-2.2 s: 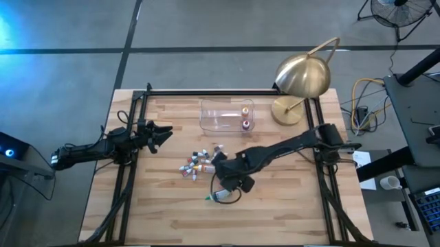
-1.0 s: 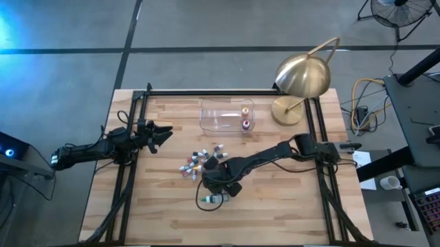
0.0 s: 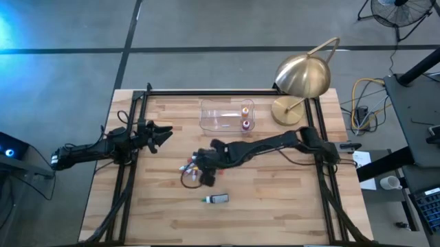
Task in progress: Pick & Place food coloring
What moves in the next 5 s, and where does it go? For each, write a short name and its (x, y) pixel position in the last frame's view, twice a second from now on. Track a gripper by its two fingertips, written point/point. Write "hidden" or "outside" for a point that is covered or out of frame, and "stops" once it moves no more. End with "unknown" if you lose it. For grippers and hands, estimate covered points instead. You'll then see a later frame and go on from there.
red food coloring bottle: (216, 169) (229, 149) (240, 146) (238, 148) hidden hidden hidden hidden hidden hidden hidden
robot's right gripper: (203, 167)/(205, 162) (224, 143)/(229, 141) (237, 141)/(242, 139) (236, 144)/(241, 143) (230, 149)/(238, 145) (234, 147)/(243, 143) (237, 148)/(248, 144) (236, 153)/(247, 150) (233, 156)/(244, 151) (234, 154)/(243, 149) (233, 154)/(240, 150)

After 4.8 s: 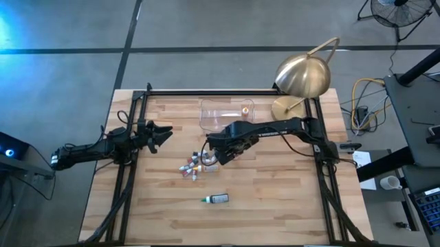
robot's left gripper: (172, 129)/(172, 132) (172, 129)/(172, 132) (172, 129)/(172, 132) (172, 129)/(172, 132) (172, 129)/(172, 132) (172, 129)/(172, 132) (172, 129)/(172, 132) (172, 129)/(172, 132) (172, 129)/(172, 132) (167, 126)/(163, 127) (177, 136)/(178, 140)
robot's right gripper: (233, 154)/(240, 149) (235, 153)/(240, 150) (224, 134)/(229, 132) (230, 112)/(235, 111) (233, 117)/(237, 115) (234, 122)/(240, 120) (217, 131)/(221, 121) (213, 162)/(213, 150) (231, 170)/(235, 160) (256, 171)/(259, 160) (271, 163)/(277, 155)

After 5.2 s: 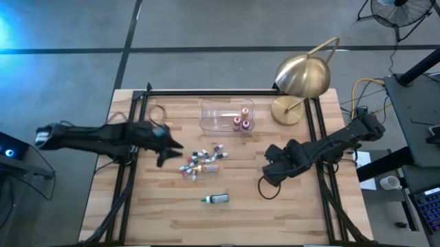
green food coloring bottle: (216, 199) (216, 199) (216, 199) (218, 198) (219, 198) (220, 194) hidden (156, 205) (153, 204) stops
robot's left gripper: (184, 148)/(184, 154) (195, 175)/(193, 183) (208, 199)/(207, 206) (213, 193)/(214, 202) (214, 192)/(214, 201) (216, 192)/(216, 198) (186, 184)/(186, 188) (161, 199)/(164, 203) (146, 204)/(150, 208) (149, 204)/(154, 208) (151, 201)/(156, 208)
robot's right gripper: (274, 166)/(280, 158) (278, 171)/(283, 162) (289, 173)/(293, 164) (291, 170)/(296, 161) (293, 168)/(297, 160) (294, 168)/(297, 159) (293, 167)/(297, 158) (293, 168)/(299, 160) (292, 166)/(297, 159) stops

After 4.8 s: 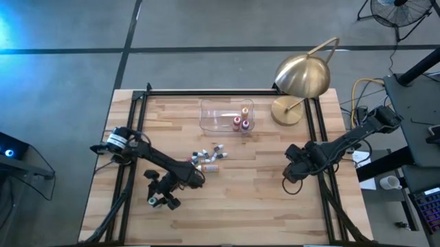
robot's left gripper: (151, 202)/(155, 207) (151, 195)/(156, 204) (155, 191)/(161, 201) (151, 198)/(156, 208) (149, 197)/(152, 208) (154, 197)/(155, 209) (156, 199)/(157, 206) (158, 190)/(159, 194) (188, 122)/(190, 126) (210, 104)/(211, 108) (211, 105)/(212, 110)

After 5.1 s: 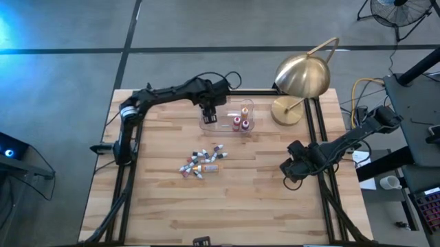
yellow food coloring bottle: (206, 168) (206, 168) (206, 168) (206, 168) (207, 165) hidden hidden (141, 196) (143, 196) stops
robot's left gripper: (210, 102)/(211, 108) (201, 139)/(200, 146) (203, 164)/(203, 171) (203, 164)/(204, 171) (206, 167)/(206, 171) (172, 162)/(173, 166) (144, 190)/(146, 194) (137, 199)/(139, 202) (140, 199)/(143, 204) (145, 197)/(149, 203) (150, 192)/(155, 200)

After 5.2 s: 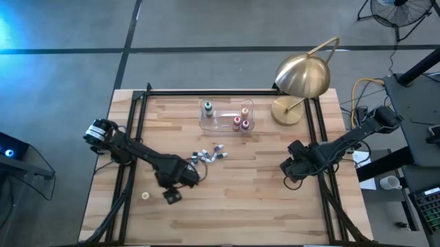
robot's left gripper: (164, 186)/(168, 195) (193, 169)/(199, 177) (195, 172)/(201, 179) (195, 173)/(198, 177) (213, 132)/(214, 133) (210, 108)/(217, 115) (183, 156)/(189, 165) (185, 162)/(191, 169) (187, 162)/(190, 166) (194, 159)/(195, 160) (216, 103)/(221, 108)

